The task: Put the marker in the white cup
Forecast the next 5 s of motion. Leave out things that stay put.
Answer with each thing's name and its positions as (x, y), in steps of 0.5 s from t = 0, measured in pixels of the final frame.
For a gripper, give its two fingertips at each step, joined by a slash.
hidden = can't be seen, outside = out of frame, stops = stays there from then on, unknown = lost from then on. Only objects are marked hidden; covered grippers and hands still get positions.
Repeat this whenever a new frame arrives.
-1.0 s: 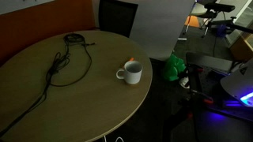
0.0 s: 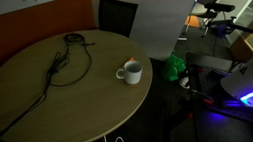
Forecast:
orange marker: (128, 63) (128, 63) (128, 63) (128, 63) (128, 63) (128, 63) (128, 63) (128, 63) (128, 63) (128, 61) (128, 54)
gripper: outside (181, 5)/(174, 4) (151, 27)/(135, 27) (151, 31)/(133, 32) (148, 32)/(130, 31) (140, 46)/(125, 42) (135, 55)/(122, 51) (134, 60)/(123, 57) (131, 62)/(127, 61) (128, 61)/(125, 61) (122, 47)/(119, 46)

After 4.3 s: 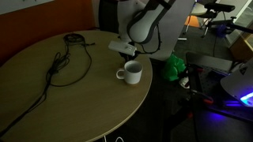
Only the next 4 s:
orange marker: (128, 63) (128, 57) (128, 50) (129, 48) (133, 56) (133, 59) (133, 63) (130, 71) (131, 70)
gripper: (129, 62)/(127, 62) (123, 53)/(121, 52) (124, 37)/(120, 37) (129, 45)/(126, 45) (131, 50)/(128, 51) (131, 53)/(128, 54) (131, 56)/(128, 57) (139, 58)/(127, 61) (146, 64)/(130, 65)

